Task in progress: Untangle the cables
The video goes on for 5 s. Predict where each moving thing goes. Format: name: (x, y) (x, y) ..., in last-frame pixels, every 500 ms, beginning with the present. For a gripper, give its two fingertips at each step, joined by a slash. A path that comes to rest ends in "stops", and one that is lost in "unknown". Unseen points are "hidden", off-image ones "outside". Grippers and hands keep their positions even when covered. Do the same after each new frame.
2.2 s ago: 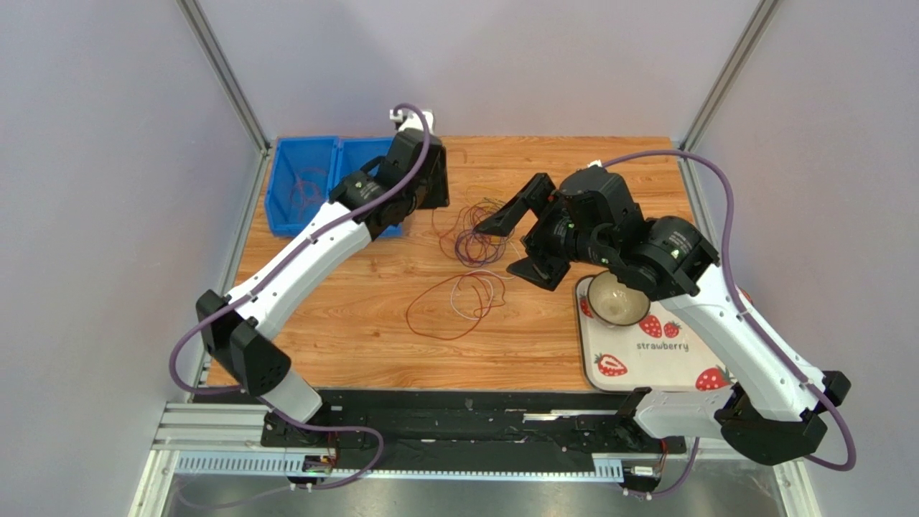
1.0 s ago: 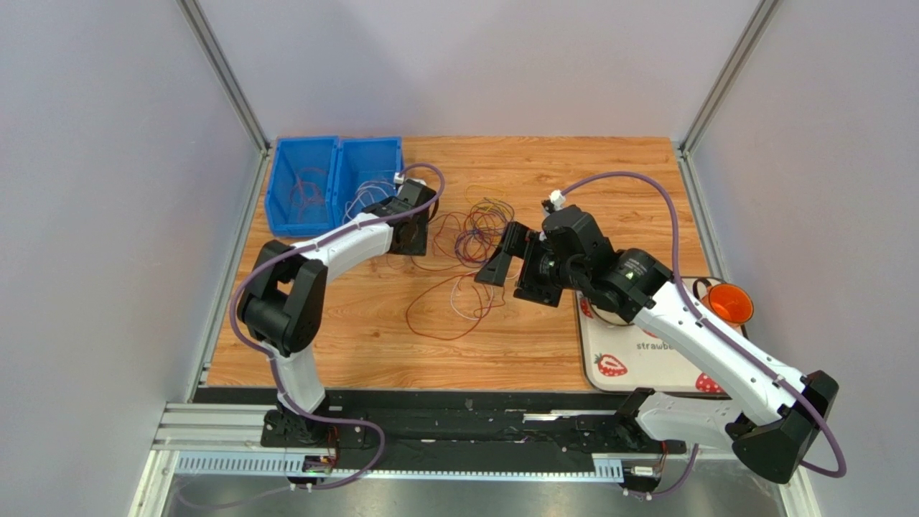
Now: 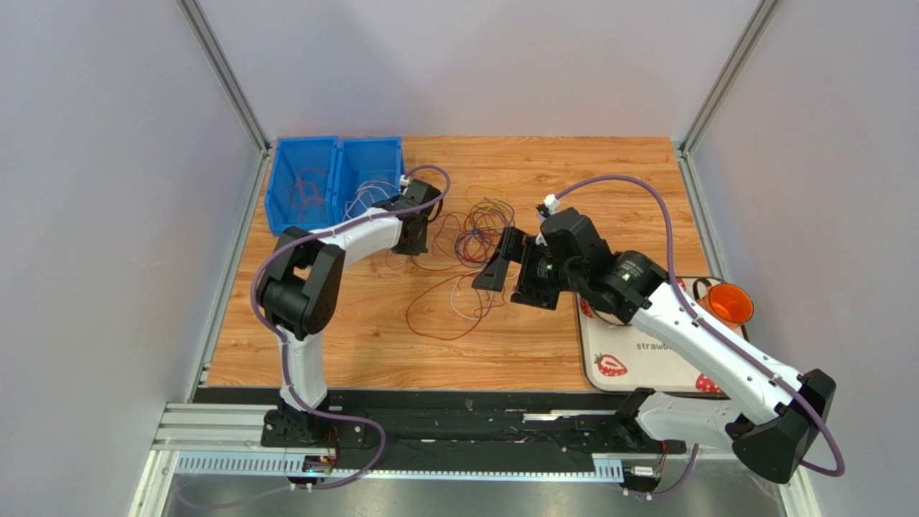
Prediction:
thin pink cable: (415, 253) (409, 206) (396, 155) (383, 105) (378, 73) (365, 79) (358, 96) (370, 139) (372, 182) (373, 185) (373, 190)
robot's left gripper: (409, 251)/(409, 251) (411, 208)/(411, 208) (380, 61)/(380, 61) (377, 82)/(377, 82) (331, 7)/(331, 7) outside outside (339, 80)/(339, 80) (338, 130)/(338, 130) (352, 141)/(352, 141) (343, 138)/(365, 130)
robot's right gripper: (475, 283)/(512, 296) (480, 282)/(516, 295) (480, 280)/(516, 293) (481, 283)/(516, 294) (481, 288)/(516, 298) (483, 291)/(517, 301) (485, 296)/(519, 306) stops

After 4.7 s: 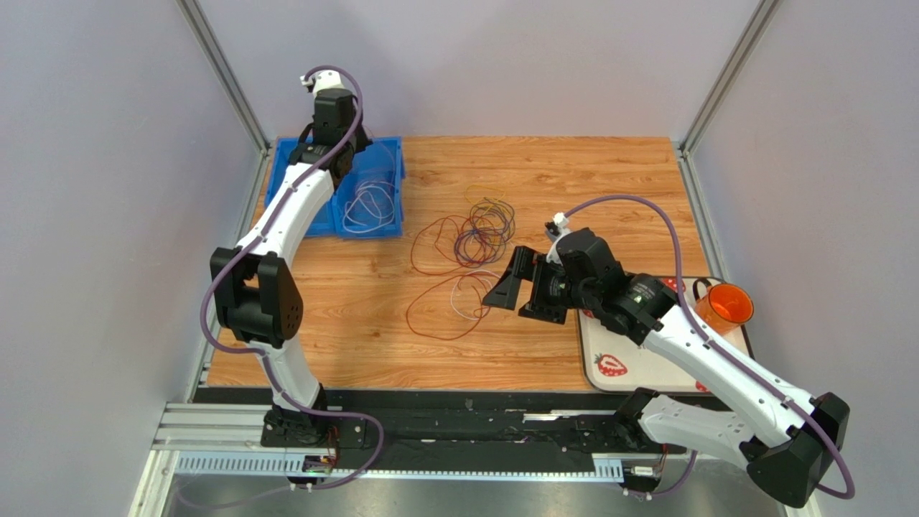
robot's left gripper: (354, 134)/(354, 134) (336, 134)/(371, 121) (344, 195)/(382, 184) (356, 263)/(393, 258) (370, 280)/(404, 278) (396, 283)/(427, 283) (431, 275)/(458, 278) (447, 274)/(468, 277) (458, 286)/(458, 286) (437, 243)/(437, 243) (403, 298)/(420, 299)
robot's right gripper: (485, 301)/(519, 311) (489, 301)/(522, 310) (497, 311)/(531, 320) (510, 316)/(549, 328) (500, 301)/(540, 313) (486, 285)/(526, 293) (483, 286)/(513, 294) (485, 291)/(504, 295) (490, 289)/(510, 294) (495, 280)/(520, 286) (497, 284)/(522, 290)

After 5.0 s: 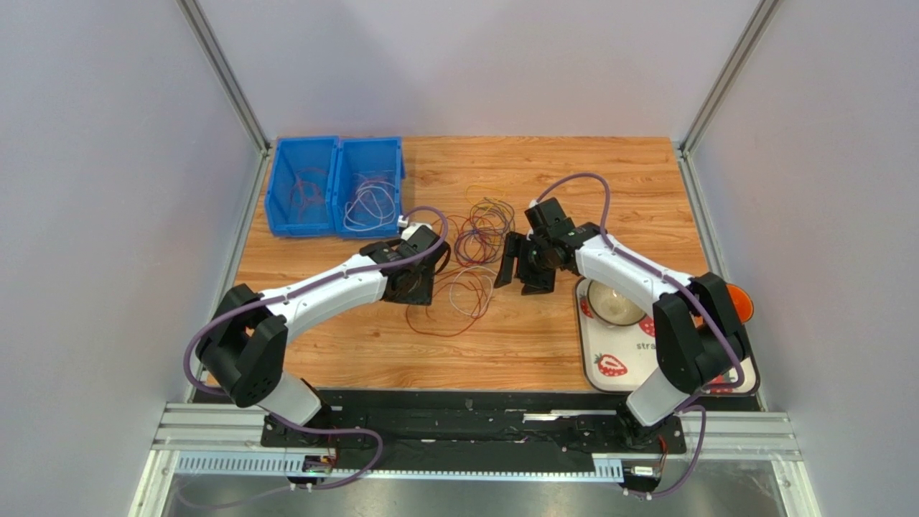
red cable: (449, 302) (449, 302) (450, 304) (455, 301) (453, 254) (436, 225) (429, 239) (429, 239) (429, 239) (414, 225) (362, 219)
white cable: (468, 292) (468, 292) (468, 292) (470, 289) (470, 264) (456, 247) (453, 256) (458, 257) (461, 258) (473, 246) (494, 232)
robot's left gripper: (401, 297)/(421, 299) (409, 286)/(433, 290) (420, 296)/(440, 299) (427, 305)/(427, 305) (430, 233)/(430, 233) (402, 208)/(402, 208) (396, 227)/(396, 227) (396, 227)/(396, 227) (396, 226)/(396, 226) (385, 223)/(385, 223) (300, 206)/(300, 206)
robot's right gripper: (497, 284)/(522, 291) (497, 285)/(522, 291) (498, 290)/(524, 296) (498, 290)/(523, 296) (500, 293)/(525, 299) (501, 294)/(525, 302) (486, 271)/(510, 280) (468, 260)/(493, 264) (467, 260)/(489, 261) (485, 256)/(485, 256) (542, 251)/(542, 251)

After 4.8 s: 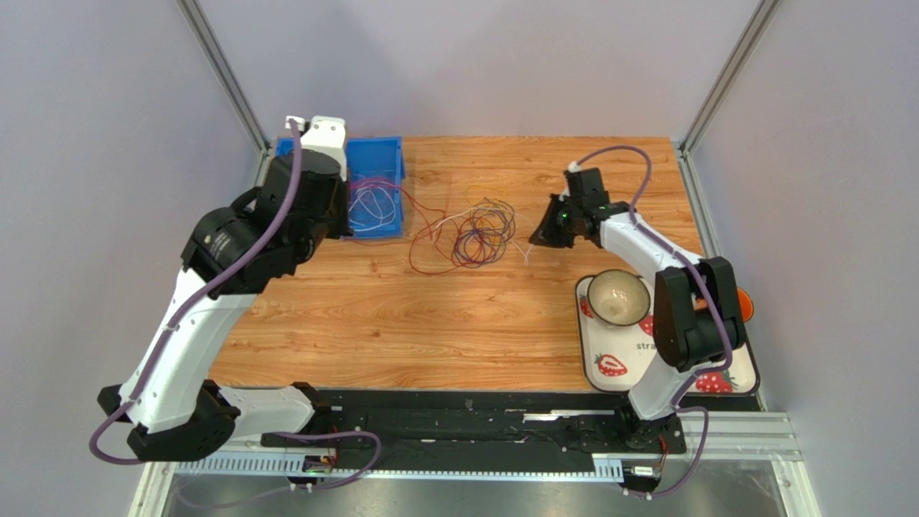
red cable: (396, 210) (320, 230) (311, 179) (301, 139) (292, 134) (297, 156) (305, 179) (306, 186) (306, 187) hidden hidden
white cable: (481, 230) (509, 234) (497, 261) (488, 278) (485, 279) (484, 279) (484, 279) (484, 279) (484, 279) (484, 279) (476, 248)
robot's left gripper: (339, 204)/(339, 204) (289, 210)/(289, 210) (298, 177)/(298, 177) (269, 117)/(269, 117) (247, 108)/(247, 108) (269, 140)/(269, 140) (286, 162)/(286, 162) (283, 170)/(304, 158) (292, 165)/(319, 152) (326, 164)/(356, 155) (363, 199)/(391, 196)
robot's right gripper: (531, 240)/(531, 240) (535, 254)/(535, 254) (518, 284)/(518, 284) (514, 293)/(514, 293) (509, 291)/(509, 291) (508, 290)/(508, 290) (508, 290)/(508, 290) (508, 290)/(508, 290) (508, 290)/(508, 290) (507, 290)/(507, 290) (513, 277)/(513, 277)

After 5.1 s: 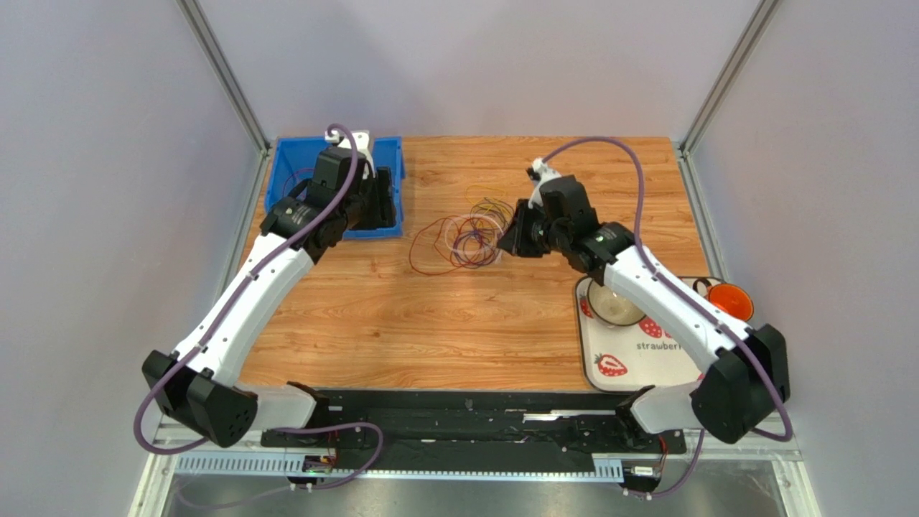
white cable: (472, 236) (418, 174) (437, 285) (437, 293) (439, 294) (447, 292) (456, 294) (435, 247) (386, 183) (366, 153) (365, 151)
robot's left gripper: (366, 212)/(394, 211) (340, 234)/(368, 233) (342, 263)/(367, 262) (393, 280)/(416, 284) (414, 268)/(436, 275) (437, 268)/(449, 274) (447, 274)/(447, 274) (415, 230)/(415, 230) (358, 170)/(358, 170) (334, 129)/(334, 129) (342, 136)/(342, 136)
robot's right gripper: (500, 243)/(500, 243) (454, 174)/(454, 174) (464, 296)/(464, 296) (464, 296)/(464, 296) (467, 296)/(467, 296) (473, 296)/(473, 296) (474, 293)/(477, 293) (480, 291)/(511, 288) (494, 320)/(523, 319) (493, 333)/(519, 331) (481, 323)/(506, 320)

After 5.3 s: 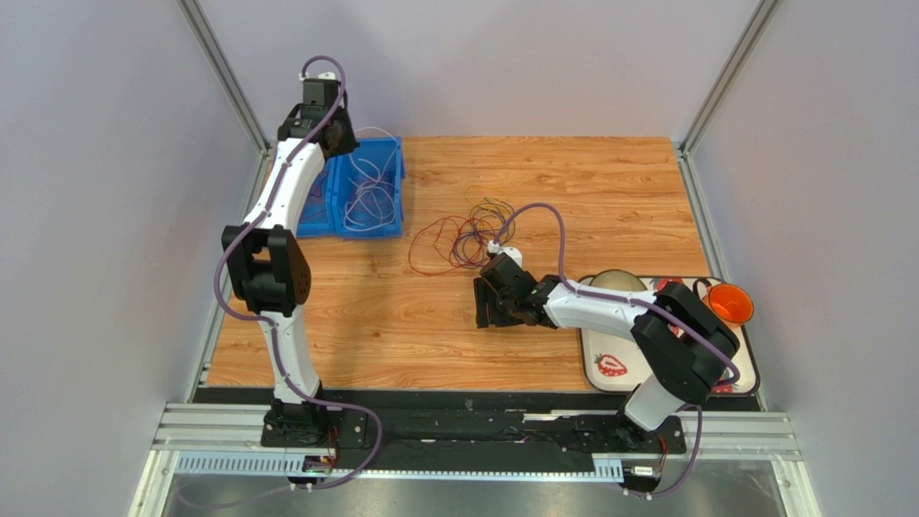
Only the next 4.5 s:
white cable: (373, 162) (373, 172) (373, 182) stops
robot's left gripper: (347, 147)/(347, 147) (349, 163)/(349, 163) (339, 156)/(353, 151) (375, 181)/(415, 181) (380, 263)/(413, 265) (398, 286)/(428, 286) (433, 259)/(458, 259) (438, 251)/(455, 250) (430, 256)/(453, 254) (432, 258)/(452, 256)
robot's right gripper: (479, 321)/(503, 318) (478, 320)/(502, 317) (479, 320)/(502, 317) (479, 321)/(501, 318) (484, 312)/(510, 308) (478, 234)/(506, 229) (502, 243)/(525, 246) (498, 252)/(518, 254) (499, 262)/(519, 265) (498, 264)/(518, 267)

